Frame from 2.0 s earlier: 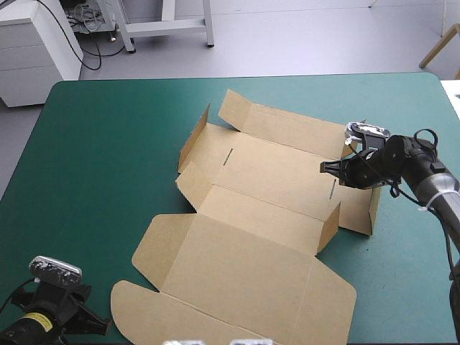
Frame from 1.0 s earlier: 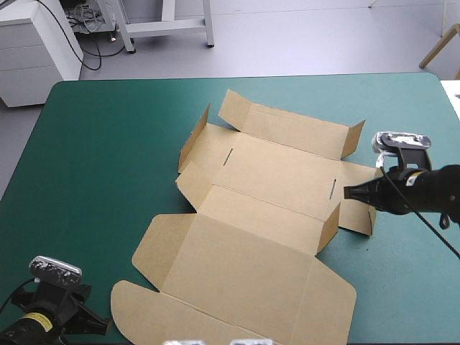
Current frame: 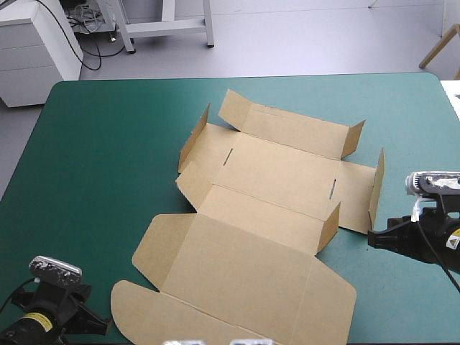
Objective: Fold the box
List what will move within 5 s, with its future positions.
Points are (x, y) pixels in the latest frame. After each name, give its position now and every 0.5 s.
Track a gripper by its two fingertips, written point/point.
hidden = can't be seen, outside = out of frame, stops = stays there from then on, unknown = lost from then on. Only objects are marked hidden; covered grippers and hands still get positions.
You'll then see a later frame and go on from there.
right gripper: (395, 223)/(400, 223) (388, 222)/(406, 224) (381, 217)/(384, 249) (366, 204)/(368, 234) (343, 212)/(363, 227) (327, 218)/(357, 223) (322, 220)/(350, 227) (321, 222)/(344, 229) (324, 224)/(340, 228) (328, 225)/(335, 227) (330, 223)/(334, 224)

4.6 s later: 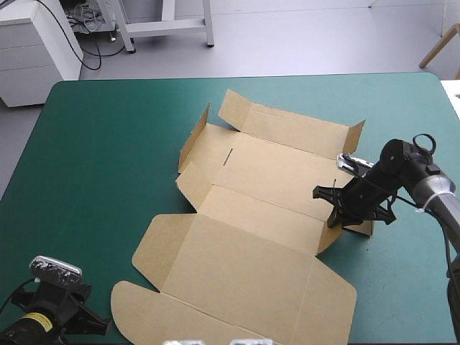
brown cardboard box: (257, 229) (259, 229) (265, 227) (264, 224) (240, 224) (203, 224) (197, 226) stops
right gripper: (329, 226)/(333, 226) (330, 223)/(334, 223) (330, 205)/(334, 206) (310, 172)/(313, 172) (263, 158)/(266, 156) (215, 158)/(217, 156) (205, 162)/(206, 160) (203, 165)/(205, 158) (221, 154)/(223, 137) (316, 123)/(327, 109) (419, 152)/(437, 151)

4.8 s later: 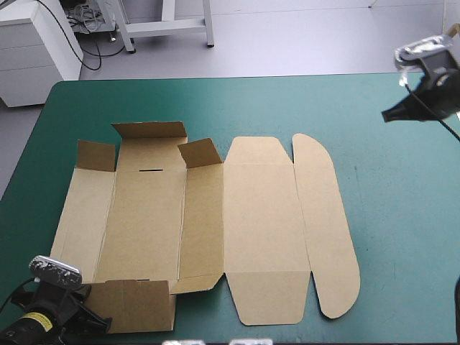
left gripper: (83, 287)/(89, 290) (83, 287)/(89, 290) (82, 286)/(87, 289) (91, 266)/(96, 268) (98, 208)/(102, 212) (44, 182)/(47, 186) (0, 193)/(2, 197) (1, 218)/(6, 225) (5, 220)/(10, 240) (34, 229)/(45, 236) (51, 234)/(64, 237)
right gripper: (415, 111)/(434, 109) (425, 214)/(442, 216) (404, 249)/(409, 250) (403, 246)/(408, 247) stops

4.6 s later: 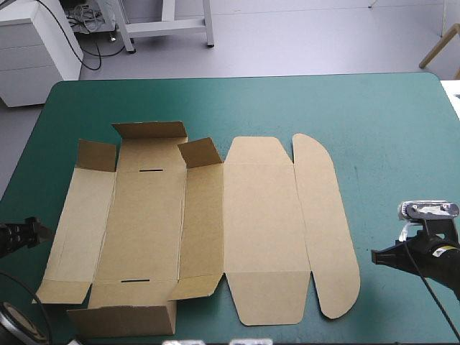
brown cardboard box: (195, 227) (195, 227) (195, 227) (198, 227) (210, 225) (215, 224) (216, 224) (213, 223) (219, 216) (244, 221) (257, 233)
left gripper: (42, 231)/(53, 235) (54, 235)/(68, 238) (66, 239)/(82, 241) (79, 242)/(96, 243) (90, 243)/(106, 240) (98, 245)/(110, 242) (104, 247)/(108, 246) (100, 235)/(103, 234) (116, 198)/(119, 197) (171, 155)/(173, 157) (218, 140)/(218, 144)

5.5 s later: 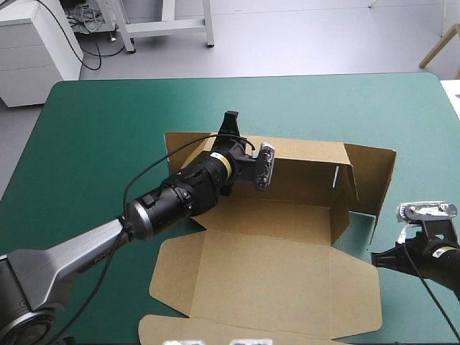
brown cardboard box: (269, 240) (266, 242) (260, 241) (257, 240) (257, 240) (257, 240) (257, 240) (256, 241) stops
left gripper: (239, 149)/(239, 153) (231, 152)/(231, 156) (222, 150)/(222, 154) (218, 149)/(218, 154) stops
right gripper: (401, 245)/(406, 246) (398, 248)/(403, 248) (393, 247)/(400, 247) (378, 241)/(393, 242) (362, 218)/(385, 224) (382, 116)/(382, 142) (352, 116)/(354, 137) (343, 145)/(349, 155) (333, 174)/(345, 174) (324, 200)/(341, 190) (314, 197)/(334, 190)

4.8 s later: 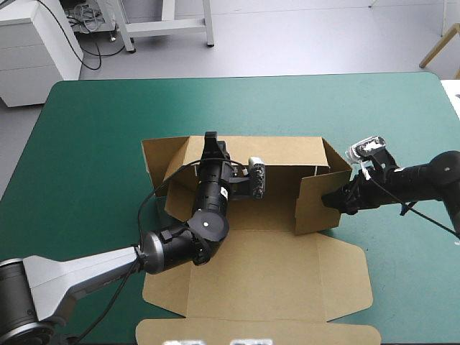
brown cardboard box: (254, 241) (250, 241) (254, 238) (249, 238) (245, 237) (247, 235) (255, 232) (267, 227) (280, 222) (280, 202) (278, 197)
left gripper: (218, 149)/(218, 154) (214, 149)/(214, 153) (214, 149)/(214, 153) (211, 148)/(211, 153) (209, 146)/(209, 154) (211, 142)/(212, 162) (204, 129)/(210, 158) (190, 111)/(205, 145) (176, 94)/(200, 132) (93, 115)/(126, 131) (70, 145)/(91, 155)
right gripper: (322, 199)/(341, 191) (299, 193)/(320, 186) (305, 180)/(325, 176) (304, 185)/(319, 181) (302, 187)/(314, 184) (302, 179)/(311, 176) (308, 171)/(315, 169) (319, 164)/(325, 163) (330, 157)/(334, 157) (324, 144)/(329, 143) (316, 139)/(320, 138)

